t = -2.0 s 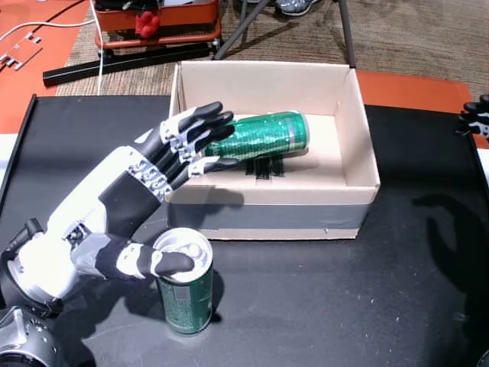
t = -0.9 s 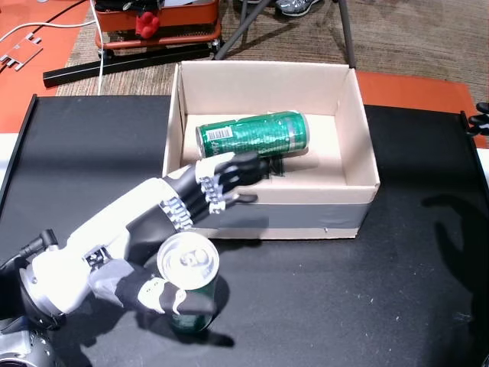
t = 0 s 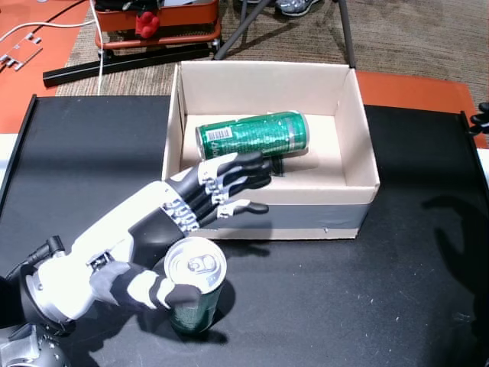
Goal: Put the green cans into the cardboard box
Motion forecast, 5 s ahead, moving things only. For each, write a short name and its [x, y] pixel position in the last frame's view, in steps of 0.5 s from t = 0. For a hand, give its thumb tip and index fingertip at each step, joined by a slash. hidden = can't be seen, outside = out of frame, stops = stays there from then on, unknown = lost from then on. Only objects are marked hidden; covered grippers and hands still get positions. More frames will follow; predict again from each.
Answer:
green can: [194, 286] [190, 287] [183, 285] [183, 285] [183, 284] [183, 284] [183, 284] [183, 284] [184, 285] [187, 285] [192, 286]
left robot hand: [199, 294]/[261, 156] [190, 299]/[259, 176] [192, 307]/[244, 199] [191, 296]/[231, 198] [196, 274]/[227, 189] [199, 271]/[226, 185] [202, 268]/[226, 182] [209, 274]/[229, 183] [219, 284]/[239, 198] [236, 303]/[249, 223] [240, 310]/[252, 232]

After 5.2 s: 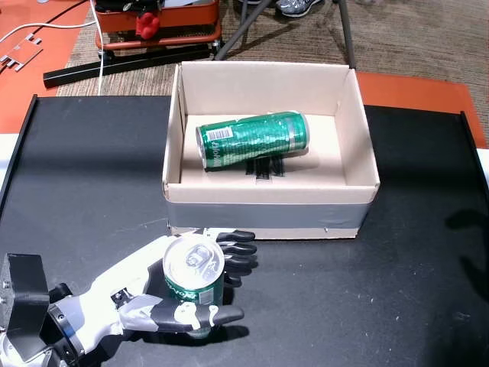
green can: [194, 286] [196, 280] [196, 274] [195, 268] [185, 254] [188, 237] [192, 219] [217, 79] [260, 23] [285, 30] [278, 86]
left robot hand: [242, 313]/[254, 236] [244, 298]/[240, 251] [242, 284]/[235, 256] [236, 272]/[244, 246] [225, 256]/[235, 238] [231, 239]/[236, 218] [236, 222]/[238, 199] [266, 105]/[285, 73] [303, 49]/[303, 20] [318, 55]/[306, 17] [303, 118]/[300, 54]

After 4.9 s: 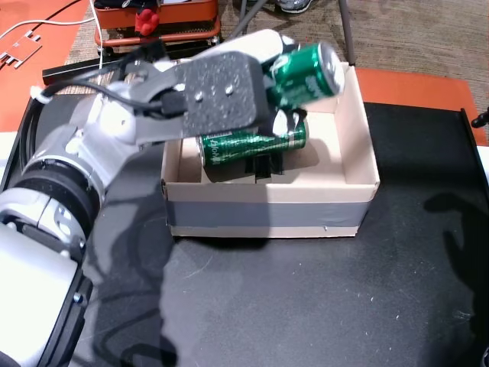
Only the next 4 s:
green can: [279, 83] [275, 102] [271, 127] [267, 152] [263, 151] [258, 149] [297, 158] [309, 159] [305, 159]
left robot hand: [304, 114]/[300, 50] [297, 136]/[297, 69] [296, 167]/[304, 91] [296, 197]/[312, 112] [271, 171]/[290, 84] [246, 144]/[269, 55] [215, 38]/[140, 1] [0, 203]/[0, 4] [0, 219]/[0, 17]

